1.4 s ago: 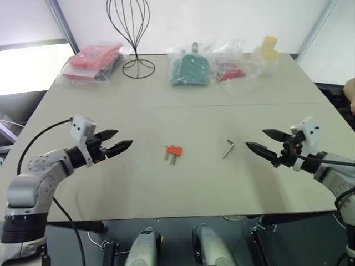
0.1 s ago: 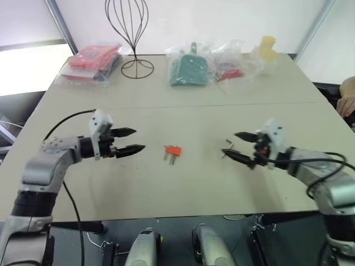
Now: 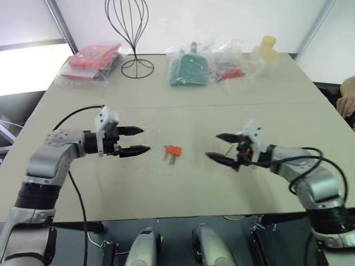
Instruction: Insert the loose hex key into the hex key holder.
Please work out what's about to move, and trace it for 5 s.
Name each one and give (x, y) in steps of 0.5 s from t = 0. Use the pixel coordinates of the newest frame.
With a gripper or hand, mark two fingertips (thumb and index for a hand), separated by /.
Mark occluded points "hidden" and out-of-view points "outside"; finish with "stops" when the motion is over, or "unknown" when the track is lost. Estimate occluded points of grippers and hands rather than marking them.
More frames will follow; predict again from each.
orange hex key holder: (172, 152) (171, 152) (169, 152) (169, 151) (173, 131) (177, 111) (179, 104) (177, 104) (175, 104) (179, 106) (183, 108)
left gripper: (144, 131)/(150, 148) (145, 133)/(152, 151) (147, 136)/(153, 154) (148, 137)/(154, 156) (160, 120)/(166, 137) (172, 104)/(179, 117) (178, 102)/(183, 108) (176, 102)/(180, 108) (175, 103)/(177, 108) (178, 105)/(181, 110) (182, 108)/(185, 112)
right gripper: (216, 136)/(205, 154) (201, 140)/(193, 154) (186, 143)/(181, 155) (175, 145)/(172, 155) (179, 125)/(178, 135) (183, 104)/(184, 116) (193, 96)/(192, 111) (213, 96)/(206, 116) (233, 96)/(220, 122) (241, 115)/(222, 127) (240, 126)/(221, 131)
human hand: (337, 112)/(343, 117) (334, 109)/(340, 117) (332, 106)/(337, 116) (330, 104)/(336, 115) outside outside outside outside outside (333, 91)/(327, 98) (331, 92)/(326, 100)

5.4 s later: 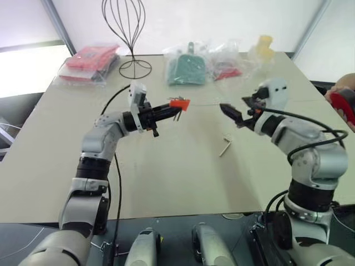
orange hex key holder: (179, 105) (174, 108) (175, 106) (179, 100) (179, 101) (177, 102) (184, 93) (193, 81) (199, 68) (201, 66) (202, 66)
silver hex key: (226, 147) (226, 147) (226, 147) (225, 147) (223, 146) (216, 143) (218, 103) (221, 54) (219, 27) (215, 30) (215, 33)
left gripper: (178, 104)/(182, 109) (174, 107)/(177, 111) (175, 105)/(178, 109) (179, 99)/(183, 103) (179, 101)/(183, 105) (177, 102)/(180, 106) (183, 93)/(187, 97) (192, 81)/(196, 85) (199, 68)/(202, 72) (200, 66)/(204, 69) (202, 66)/(205, 70)
right gripper: (242, 98)/(220, 104) (240, 112)/(221, 122) (237, 126)/(219, 135) (228, 140)/(215, 140) (220, 145)/(215, 145) (217, 142)/(214, 142) (219, 103)/(216, 103) (223, 55)/(219, 55) (221, 28)/(217, 28) (218, 31)/(213, 31) (217, 33)/(213, 33)
human hand: (333, 93)/(328, 101) (332, 92)/(327, 101) (333, 92)/(328, 101) (333, 93)/(329, 102) (331, 92)/(326, 102) (326, 92)/(322, 104) (332, 92)/(326, 103) (340, 92)/(332, 102) (346, 93)/(340, 95) (347, 92)/(341, 94) (348, 90)/(341, 95)

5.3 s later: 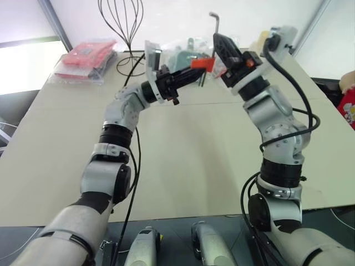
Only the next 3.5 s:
orange hex key holder: (202, 66) (205, 64) (202, 60) (202, 61) (197, 65) (172, 85) (158, 112) (147, 134)
silver hex key: (215, 33) (216, 33) (218, 30) (217, 37) (204, 68) (180, 87) (165, 113) (154, 134)
left gripper: (202, 66)/(206, 70) (205, 64)/(208, 67) (201, 61)/(205, 64) (201, 61)/(205, 64) (196, 65)/(199, 68) (171, 85)/(175, 88) (158, 111)/(161, 113) (146, 131)/(150, 134)
right gripper: (217, 34)/(214, 34) (218, 33)/(214, 33) (220, 32)/(216, 31) (225, 31)/(212, 28) (230, 40)/(208, 41) (217, 104)/(206, 129) (213, 113)/(203, 138) (210, 120)/(201, 146)
human hand: (348, 90)/(342, 93) (349, 92)/(345, 95) (352, 94)/(348, 99) (351, 95)/(345, 101) (351, 98)/(344, 104) (351, 98)/(343, 105) (352, 103)/(344, 109) (353, 107)/(346, 112)

